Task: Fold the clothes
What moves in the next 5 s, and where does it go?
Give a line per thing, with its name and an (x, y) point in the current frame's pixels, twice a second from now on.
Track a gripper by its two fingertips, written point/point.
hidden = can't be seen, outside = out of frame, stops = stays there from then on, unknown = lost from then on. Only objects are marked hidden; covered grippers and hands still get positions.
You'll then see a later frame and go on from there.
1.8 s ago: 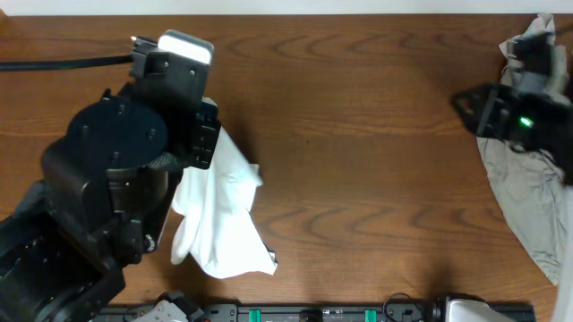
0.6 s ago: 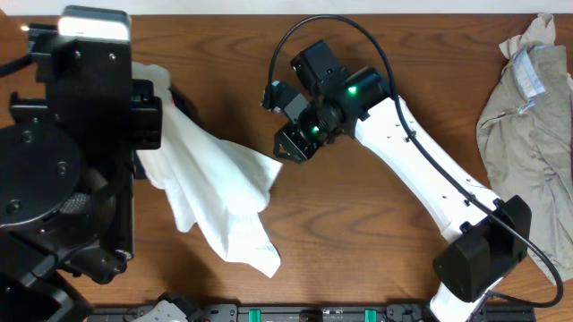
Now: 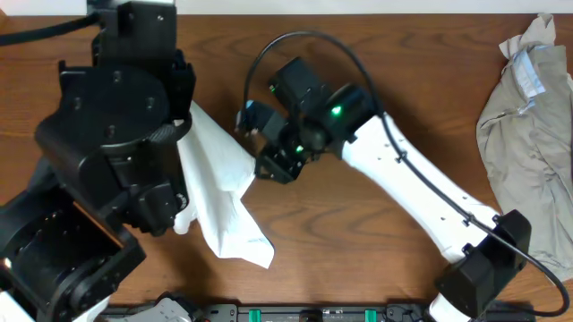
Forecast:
white t-shirt: (201, 174) (201, 174) (201, 174) (202, 174) (204, 174) (204, 174) (204, 174) (229, 181) (271, 175) (313, 167) (344, 162)
robot's left gripper: (104, 28)/(107, 28) (97, 26)/(100, 26) (82, 30)/(85, 30) (88, 30)/(92, 30) (94, 31)/(98, 31) (94, 31)/(98, 31) (94, 31)/(98, 31) (94, 31)/(98, 31) (140, 64)/(162, 68) (242, 107)/(259, 114) (283, 114)/(298, 121)
robot's right gripper: (255, 176)/(265, 160) (223, 180)/(236, 159) (208, 158)/(230, 136) (219, 142)/(224, 139) (217, 151)/(236, 138) (214, 166)/(236, 153) (236, 160)/(242, 157) (302, 126)/(302, 126) (394, 95)/(394, 95) (407, 107)/(407, 107) (465, 128)/(465, 128)

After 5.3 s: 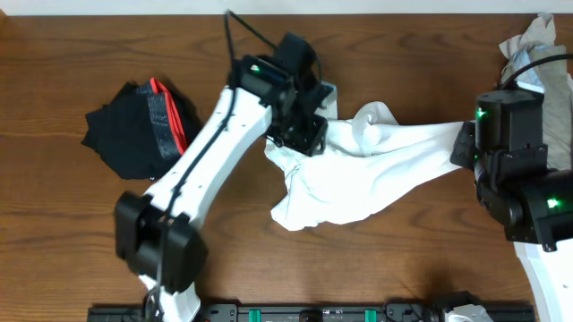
white t-shirt: (350, 163) (350, 163) (350, 163) (350, 163) (347, 156) (341, 144) (315, 153) (276, 175) (306, 166) (322, 152) (320, 157)
robot's left gripper: (310, 143)/(325, 150) (329, 165)/(343, 175) (322, 147)/(336, 158) (317, 148)/(332, 161) (307, 154)/(308, 154) (241, 102)/(242, 102) (168, 74)/(170, 75) (52, 126)/(55, 126) (151, 44)/(152, 45) (195, 11)/(225, 18) (109, 19)/(166, 24)
robot's right gripper: (485, 131)/(485, 131) (484, 131)/(484, 131) (484, 133)/(484, 133) (483, 133)/(484, 133) (483, 133)/(484, 133) (485, 131)/(485, 131) (492, 106)/(492, 106) (540, 116)/(540, 116) (507, 99)/(507, 99) (442, 40)/(478, 44) (467, 76)/(508, 84)

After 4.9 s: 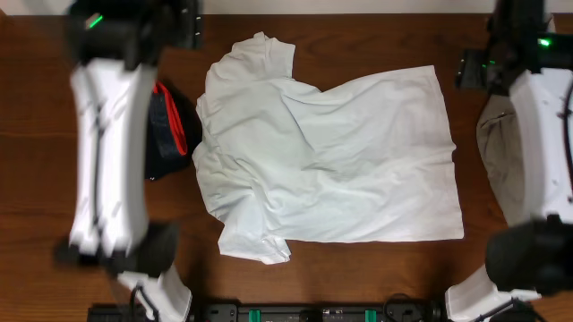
white t-shirt: (320, 157) (320, 157) (320, 157) (320, 157) (320, 157) (320, 157) (321, 157) (327, 157) (338, 159) stops
robot's left gripper: (132, 14)/(181, 21) (81, 92)/(145, 89) (168, 145)/(207, 139) (203, 211)/(234, 201) (209, 222)/(234, 213) (213, 222)/(230, 216) (214, 221)/(229, 216) (221, 221)/(222, 221) (214, 228)/(229, 222) (218, 223)/(241, 212) (236, 233)/(237, 233)
robot's right gripper: (462, 76)/(503, 82) (474, 104)/(520, 116) (453, 127)/(495, 138) (425, 168)/(460, 180) (429, 202)/(450, 214) (434, 216)/(466, 238) (440, 224)/(451, 234) (480, 229)/(480, 229) (481, 224)/(492, 235) (451, 187)/(465, 202) (449, 186)/(462, 200)

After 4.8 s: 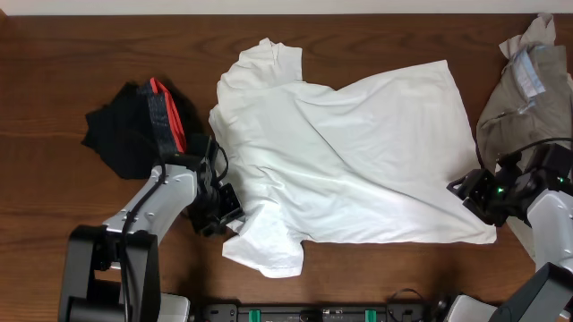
white t-shirt: (338, 159) (338, 159) (338, 159) (338, 159) (329, 167) (330, 170) (329, 171) (328, 173) (329, 175) (339, 175) (341, 175)
robot's left gripper: (228, 228)/(244, 219) (231, 255)/(232, 255) (221, 214)/(242, 202) (228, 207)/(230, 206) (209, 234)/(210, 234) (203, 233)/(204, 233) (192, 206)/(200, 201) (223, 127)/(227, 127) (238, 120)/(239, 120) (217, 105)/(218, 105) (210, 80)/(212, 80)
robot's right gripper: (449, 186)/(463, 201) (448, 187)/(461, 201) (435, 175)/(454, 189) (425, 172)/(443, 182) (430, 168)/(437, 172) (443, 175)/(444, 176) (443, 149)/(456, 158) (420, 122)/(427, 125) (403, 136)/(405, 137) (415, 135)/(429, 141) (453, 130)/(458, 132)

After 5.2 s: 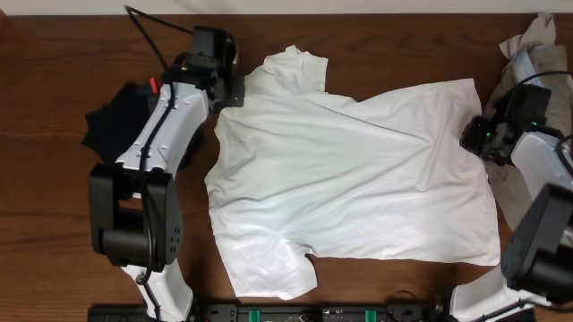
white t-shirt: (342, 175) (342, 175) (342, 175) (342, 175) (342, 175) (342, 175) (342, 175) (342, 175) (344, 161) stops
khaki trousers: (533, 146) (533, 146) (533, 146) (533, 146) (536, 145) (546, 143) stops
robot's left gripper: (226, 87)/(229, 88) (235, 101)/(239, 102) (237, 111)/(240, 112) (237, 110)/(240, 111) (237, 111)/(240, 112) (236, 111)/(241, 112) (243, 111)/(246, 111) (253, 121)/(256, 122) (233, 94)/(235, 94) (215, 55)/(222, 56) (171, 77)/(184, 79)
robot's right gripper: (465, 139)/(468, 141) (487, 146)/(488, 148) (530, 181)/(531, 181) (512, 140)/(514, 141) (509, 146)/(509, 147) (514, 145)/(519, 151) (455, 134)/(456, 134) (431, 141)/(432, 142) (431, 115)/(434, 117) (426, 112)/(440, 121) (449, 106)/(475, 117)

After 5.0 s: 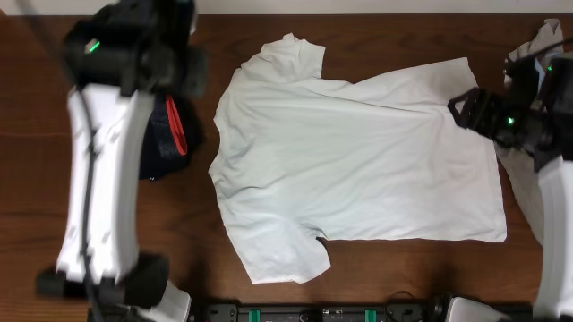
robot's left gripper: (171, 77)/(184, 79) (139, 137)/(151, 136) (188, 217)/(201, 213) (234, 260)/(245, 254) (246, 268)/(262, 259) (258, 268)/(259, 268) (257, 241)/(257, 241) (254, 239)/(255, 238) (254, 238)/(255, 238) (254, 239)/(255, 238) (250, 246)/(251, 245)
robot's right gripper: (449, 106)/(475, 117) (447, 137)/(473, 148) (448, 141)/(476, 152) (453, 148)/(484, 160) (454, 148)/(484, 160) (456, 152)/(488, 164) (451, 171)/(483, 187) (466, 213)/(490, 237) (474, 231)/(492, 256) (485, 240)/(486, 242) (483, 242)/(483, 242)

